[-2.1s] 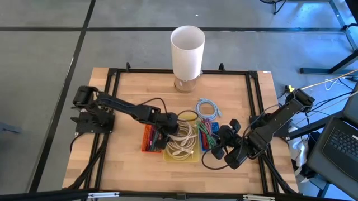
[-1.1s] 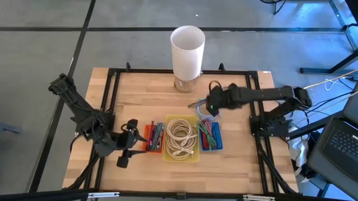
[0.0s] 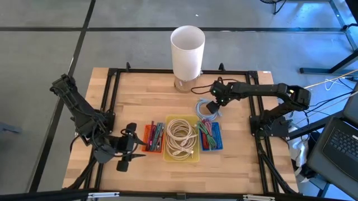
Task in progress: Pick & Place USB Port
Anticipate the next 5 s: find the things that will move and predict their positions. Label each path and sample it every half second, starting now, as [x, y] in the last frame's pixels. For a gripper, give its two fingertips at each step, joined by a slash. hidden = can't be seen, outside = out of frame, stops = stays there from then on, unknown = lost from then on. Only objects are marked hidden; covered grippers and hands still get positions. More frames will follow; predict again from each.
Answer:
light blue coiled USB cable: [208, 109] [208, 109] [208, 109] [211, 109] [213, 111] [198, 129] [185, 150] stops
robot's left gripper: [148, 146]/[146, 155] [148, 145]/[146, 154] [148, 145]/[146, 155] [148, 145]/[146, 154] [148, 143]/[147, 152] [149, 140]/[148, 149] [149, 141]/[148, 150] [149, 142]/[148, 152] [149, 143]/[148, 152] [149, 147]/[147, 156] [145, 157]/[141, 166]
robot's right gripper: [212, 107]/[218, 103] [209, 105]/[215, 101] [211, 105]/[216, 102] [219, 105]/[219, 104] [222, 102]/[223, 101] [196, 125]/[196, 125] [186, 142]/[187, 141] [186, 139]/[187, 138] [185, 140]/[186, 136] [188, 146]/[189, 138] [202, 160]/[203, 151]

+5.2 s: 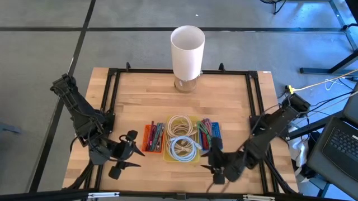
robot's left gripper: [145, 157]/[141, 166] [145, 157]/[141, 166] [145, 157]/[141, 166] [145, 157]/[141, 166] [145, 157]/[141, 166] [139, 166]/[136, 174] [162, 131]/[162, 140] [148, 126]/[145, 134] [136, 120]/[133, 128] [121, 99]/[119, 107] [136, 108]/[135, 115]
robot's right gripper: [200, 165]/[201, 156] [209, 132]/[210, 125] [218, 115]/[219, 109] [224, 115]/[224, 109] stops

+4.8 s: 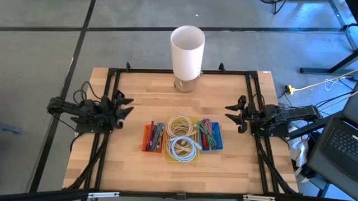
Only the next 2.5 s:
robot's left gripper: [133, 99]/[133, 106] [140, 111]/[139, 119] [140, 105]/[141, 112] stops

